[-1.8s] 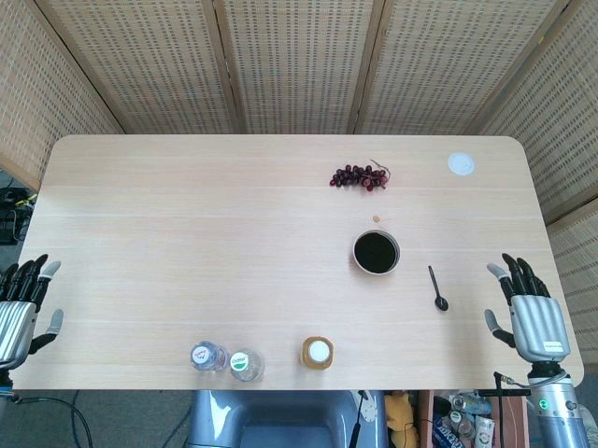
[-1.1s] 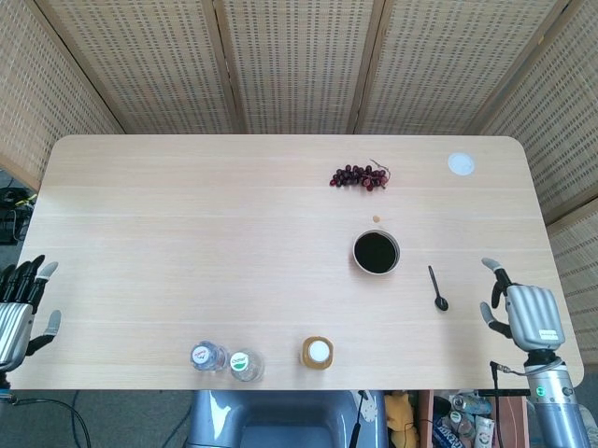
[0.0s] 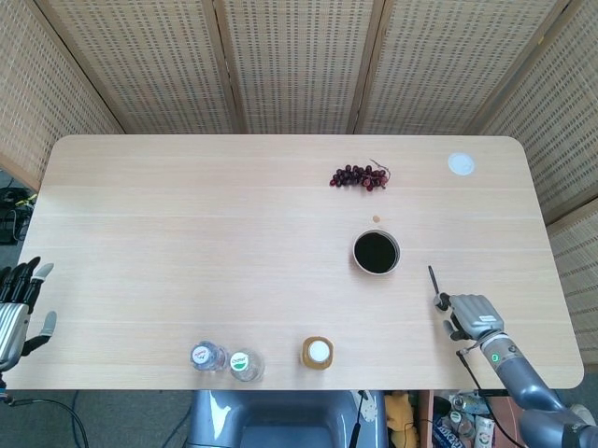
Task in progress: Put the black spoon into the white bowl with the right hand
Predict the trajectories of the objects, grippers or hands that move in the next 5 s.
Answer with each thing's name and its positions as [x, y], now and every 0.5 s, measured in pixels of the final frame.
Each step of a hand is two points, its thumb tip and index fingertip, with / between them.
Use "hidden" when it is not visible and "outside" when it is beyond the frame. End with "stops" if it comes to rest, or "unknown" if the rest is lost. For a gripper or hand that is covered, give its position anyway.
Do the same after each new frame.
black spoon: [438, 290] [439, 289] [441, 286] [443, 285] [442, 287] [441, 295] [443, 301] stops
left robot hand: [52, 314]/[51, 265] [52, 315]/[51, 266] [53, 315]/[51, 267] [53, 317]/[51, 268] [51, 318]/[49, 270] [51, 318]/[49, 270] [51, 317]/[49, 269] [48, 315]/[46, 267] [45, 316]/[42, 268] stops
right robot hand: [446, 322]/[436, 301] [451, 324]/[441, 304] [458, 323]/[448, 304] [464, 319]/[454, 301] [464, 318]/[456, 301] [468, 317]/[459, 300] [464, 309]/[456, 291] [444, 302]/[439, 281] [433, 306]/[428, 285] [426, 308]/[423, 292] [423, 307]/[420, 296]

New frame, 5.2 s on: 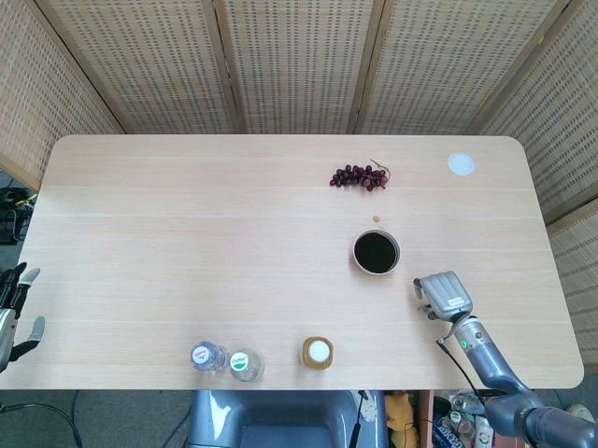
black spoon: [443, 301] [443, 301] [443, 301] [443, 301] [443, 301] [441, 301] [440, 300] [440, 300] [438, 299] [429, 286] [400, 266]
right robot hand: [422, 307]/[420, 297] [423, 309]/[419, 297] [424, 309]/[421, 298] [425, 310]/[421, 299] [427, 310]/[424, 300] [426, 309]/[424, 301] [426, 308]/[423, 300] [426, 308]/[424, 300] [425, 306]/[423, 298] [415, 294]/[413, 286] [386, 270]/[384, 261]

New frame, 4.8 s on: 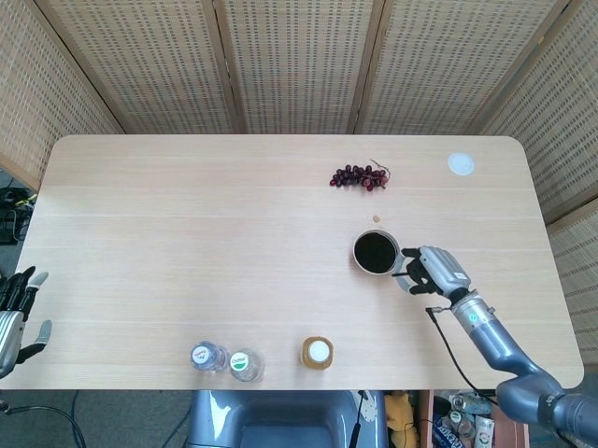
black spoon: [413, 273] [380, 256] [363, 254] [360, 254] [364, 250] [362, 255] [373, 254] [367, 251] [367, 252] [373, 251] [378, 253]
left robot hand: [48, 322]/[47, 273] [42, 324]/[40, 276] [36, 328]/[32, 280] [33, 331]/[29, 283] [33, 332]/[30, 283] [34, 332]/[30, 284] [37, 331]/[34, 283] [37, 332]/[34, 284] [39, 332]/[36, 284] stops
right robot hand: [400, 278]/[398, 269] [365, 258]/[363, 249] [349, 253]/[348, 245] [348, 252]/[346, 245] [353, 248]/[351, 240] [350, 254]/[349, 246] [360, 253]/[359, 245] [354, 250]/[353, 242] [354, 251]/[353, 243] [360, 247]/[359, 240] [364, 251]/[363, 243]

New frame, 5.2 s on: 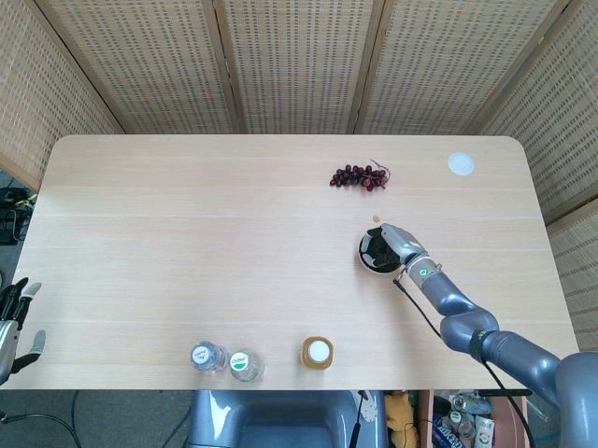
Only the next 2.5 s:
left robot hand: [42, 332]/[40, 284] [37, 334]/[35, 287] [42, 333]/[40, 285] [38, 334]/[36, 286] [34, 329]/[29, 280] [32, 322]/[24, 273]
right robot hand: [364, 256]/[363, 248] [359, 247]/[357, 240] [370, 247]/[369, 241] [367, 254]/[366, 235] [385, 254]/[384, 220] [440, 264]/[444, 227]

